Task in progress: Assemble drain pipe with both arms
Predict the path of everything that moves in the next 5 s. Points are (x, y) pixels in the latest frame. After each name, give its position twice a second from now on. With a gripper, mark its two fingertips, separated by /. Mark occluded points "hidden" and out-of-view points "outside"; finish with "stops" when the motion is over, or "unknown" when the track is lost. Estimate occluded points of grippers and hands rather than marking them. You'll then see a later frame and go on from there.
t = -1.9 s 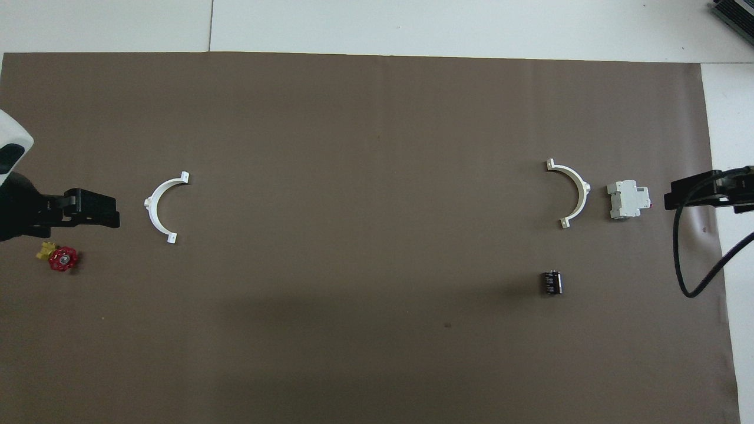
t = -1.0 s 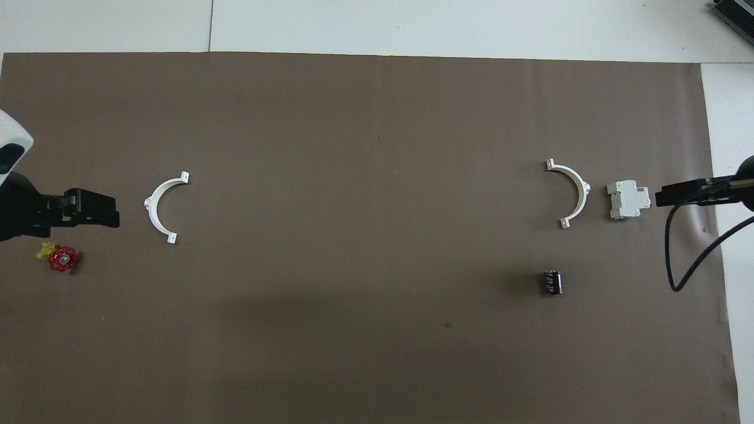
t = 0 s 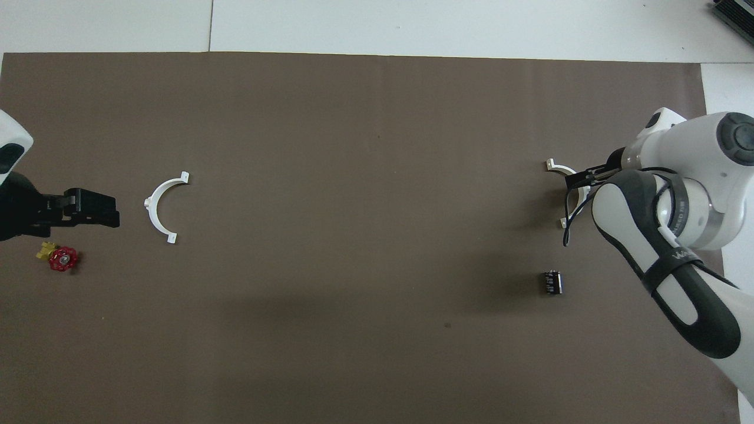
white half-ring pipe clamp: (569, 193) (569, 193) (569, 193) (567, 192) (524, 181) (421, 185) (385, 202) (381, 208) stops
robot's left gripper: (112, 218)/(46, 228) (112, 218)/(46, 228) (112, 218)/(46, 228) (112, 218)/(46, 228) (111, 217)/(45, 227) (110, 216)/(44, 227) (110, 217)/(44, 227) (110, 217)/(45, 228) (111, 216)/(46, 227) (110, 209)/(47, 221) (118, 202)/(65, 217)
robot's right gripper: (599, 178)/(562, 188) (598, 184)/(565, 196) (591, 188)/(570, 196) (586, 182)/(578, 184) (514, 167)/(505, 167) (422, 195)/(413, 192) (397, 207)/(388, 206) (400, 210)/(391, 210) (402, 214)/(392, 213) (445, 192)/(400, 185) (577, 163)/(528, 153)

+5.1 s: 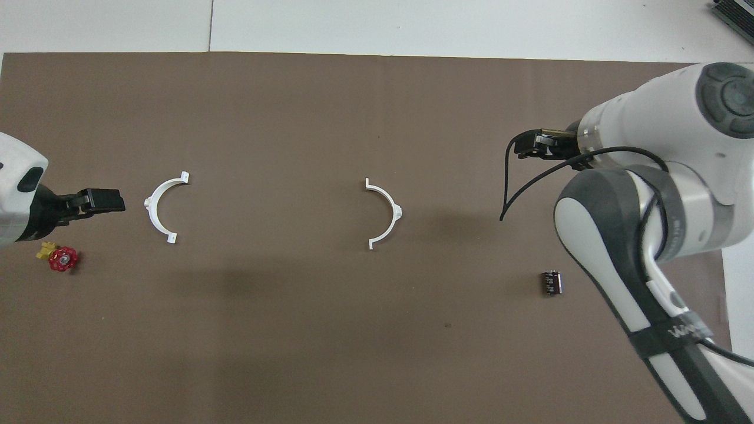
white half-ring pipe clamp: (166, 207) (166, 207) (166, 207) (166, 207) (166, 207) (169, 205) (198, 193) (231, 179) (283, 188) (321, 195) (339, 208)
robot's left gripper: (125, 200)/(74, 214) (149, 200)/(104, 213) (164, 206)/(123, 219) (169, 205)/(129, 218) (168, 206)/(134, 217) (156, 210)/(151, 212) (157, 205)/(155, 206) (219, 189)/(216, 191) (272, 199)/(269, 201) (312, 202)/(310, 204) (333, 218)/(331, 220)
robot's right gripper: (594, 169)/(544, 159) (671, 197)/(618, 186) (718, 207)/(661, 197) outside/(693, 201) outside/(691, 203) outside/(691, 201) outside/(692, 201) (753, 203)/(690, 202) stops

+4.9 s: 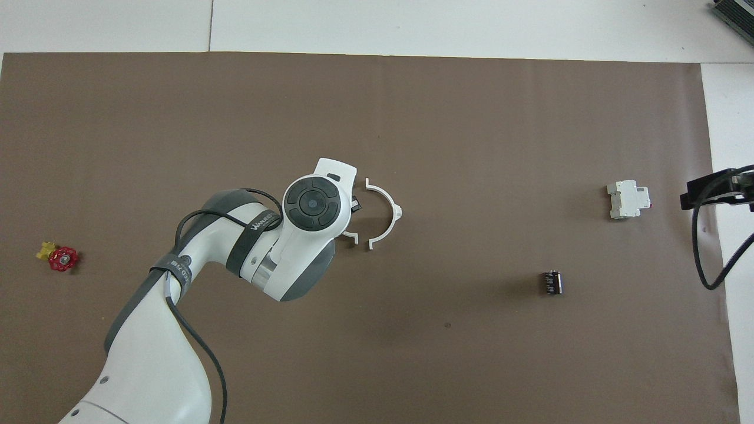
white half-ring pipe clamp: (338, 207) (343, 211) (347, 209) (350, 211) stops
robot's left gripper: (331, 217)/(329, 219) (336, 221)/(333, 222) (340, 218)/(338, 220) (344, 223)/(341, 225) (345, 225)/(343, 227) (353, 220)/(333, 231) (360, 215)/(324, 235) (338, 205)/(299, 224) (265, 190)/(219, 206) (185, 185)/(133, 195) (117, 193)/(62, 200)

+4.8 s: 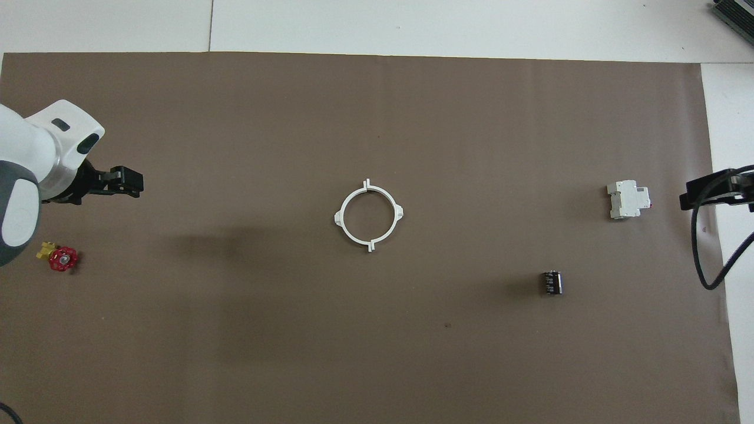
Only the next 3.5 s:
robot's left gripper: (135, 190)/(80, 197) (113, 197)/(56, 203) (70, 235)/(2, 238) (92, 234)/(30, 234) (84, 206)/(20, 206) (84, 202)/(19, 201) (81, 200)/(16, 199) (75, 201)/(8, 200)

